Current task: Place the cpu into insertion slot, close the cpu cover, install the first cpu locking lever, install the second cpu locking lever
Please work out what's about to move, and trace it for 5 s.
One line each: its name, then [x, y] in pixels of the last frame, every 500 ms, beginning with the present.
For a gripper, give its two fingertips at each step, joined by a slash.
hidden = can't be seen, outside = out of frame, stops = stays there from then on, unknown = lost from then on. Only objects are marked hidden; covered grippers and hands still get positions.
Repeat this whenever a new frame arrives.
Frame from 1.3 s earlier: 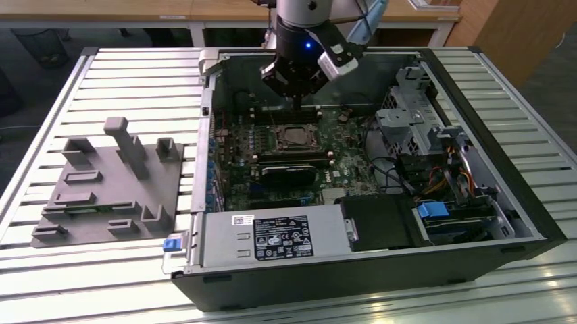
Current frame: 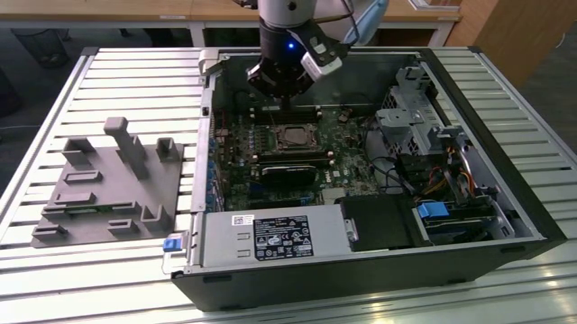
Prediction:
gripper: [284, 118]/[284, 118] [279, 119]/[278, 119] [277, 120]/[277, 120] [269, 120]/[269, 121] [267, 121]/[267, 121] [267, 122]/[267, 122] [267, 122]/[266, 122] [266, 122]/[266, 122] [265, 122]/[265, 122] [264, 120]/[263, 120] [262, 118]/[262, 118]

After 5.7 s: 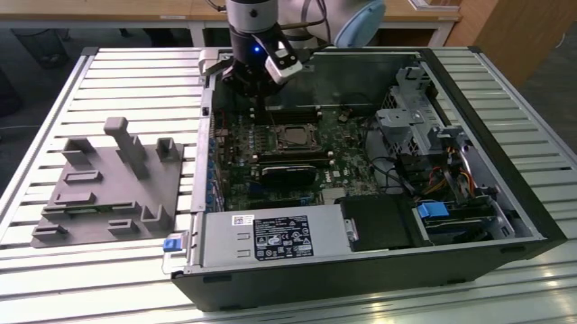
metal cpu locking lever: [271, 115] [272, 115] [273, 115] [274, 114] [276, 114] [279, 114] [281, 114] [287, 117] stops
gripper: [262, 116]/[262, 116] [265, 115]/[265, 115] [267, 115]/[267, 115] [270, 115]/[269, 115] [271, 115]/[271, 116] [273, 115]/[273, 115] [276, 115]/[276, 115] [282, 115]/[282, 115] [288, 115]/[288, 115] [290, 114]/[290, 114] [293, 116]/[292, 116]

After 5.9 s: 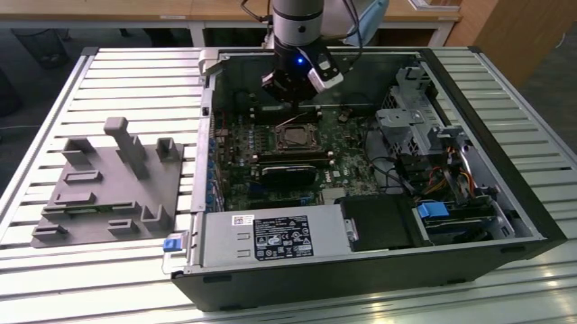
gripper: [294, 119]/[293, 119] [294, 119]/[294, 119] [294, 119]/[294, 119] [296, 120]/[295, 120] [298, 121]/[298, 121] [300, 122]/[300, 122] [301, 124]/[300, 124] stops

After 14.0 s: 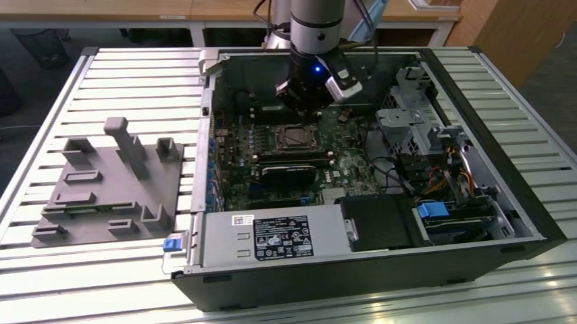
gripper: [306, 128]/[306, 128] [307, 124]/[307, 124] [307, 123]/[307, 123] [308, 125]/[307, 125] [309, 129]/[308, 129] [308, 132]/[308, 132] [308, 136]/[308, 136] [309, 140]/[309, 140] [310, 144]/[310, 144] stops

